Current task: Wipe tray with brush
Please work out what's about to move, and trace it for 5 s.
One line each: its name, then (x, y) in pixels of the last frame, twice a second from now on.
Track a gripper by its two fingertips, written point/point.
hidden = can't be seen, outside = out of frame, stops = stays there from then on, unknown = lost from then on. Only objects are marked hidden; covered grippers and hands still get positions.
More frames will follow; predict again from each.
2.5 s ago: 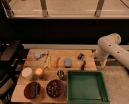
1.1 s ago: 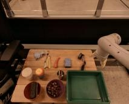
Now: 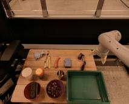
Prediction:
black dish brush: (82, 61) (82, 61) (82, 61) (82, 61) (82, 61) (82, 61) (82, 61) (83, 61) (81, 60) (79, 57) (78, 53)
robot's right gripper: (104, 64)/(90, 56) (99, 63)/(85, 58) (92, 61)/(80, 57) (91, 61)/(80, 57) (91, 61)/(79, 57) (89, 63)/(78, 59) (88, 66)/(77, 62) (85, 65)/(81, 64) (83, 64)/(83, 64) (80, 59)/(80, 59) (80, 54)/(80, 53)

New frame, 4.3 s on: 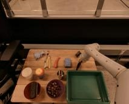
black dish brush: (79, 60) (78, 53) (79, 54) (80, 54) (81, 59) (81, 63) (81, 64) (81, 67) (82, 71) (84, 74) (86, 78)
robot's right gripper: (82, 62)/(81, 62) (80, 55)/(79, 55) (81, 53)/(80, 53) (83, 56)/(83, 56) (84, 61)/(83, 61) (83, 67)/(83, 66) (83, 66)/(83, 66) (83, 68)/(83, 68) (85, 74)/(84, 74) (90, 81)/(89, 80) (90, 80)/(89, 80)

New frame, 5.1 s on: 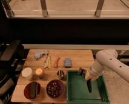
black dish brush: (86, 79) (87, 82) (89, 86) (91, 88) (93, 86) (92, 86) (93, 90) (96, 91) (93, 87) (89, 87) (86, 91)
robot's right gripper: (90, 80)/(89, 80) (89, 83)/(88, 83) (91, 87)/(90, 87) (94, 90)/(93, 90) (98, 88)/(97, 88) (95, 87)/(94, 87) (96, 93)/(95, 93) (101, 91)/(100, 91) (98, 87)/(97, 87) (93, 87)/(92, 88) (88, 93)/(87, 93)

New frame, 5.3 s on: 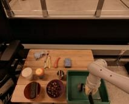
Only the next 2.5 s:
black dish brush: (87, 94) (89, 90) (91, 86) (93, 88) (94, 91) (95, 94)
robot's right gripper: (91, 95)/(90, 95) (102, 93)/(101, 93) (98, 88)/(97, 88) (89, 89)/(89, 90) (93, 98)/(92, 98) (99, 93)/(98, 93)

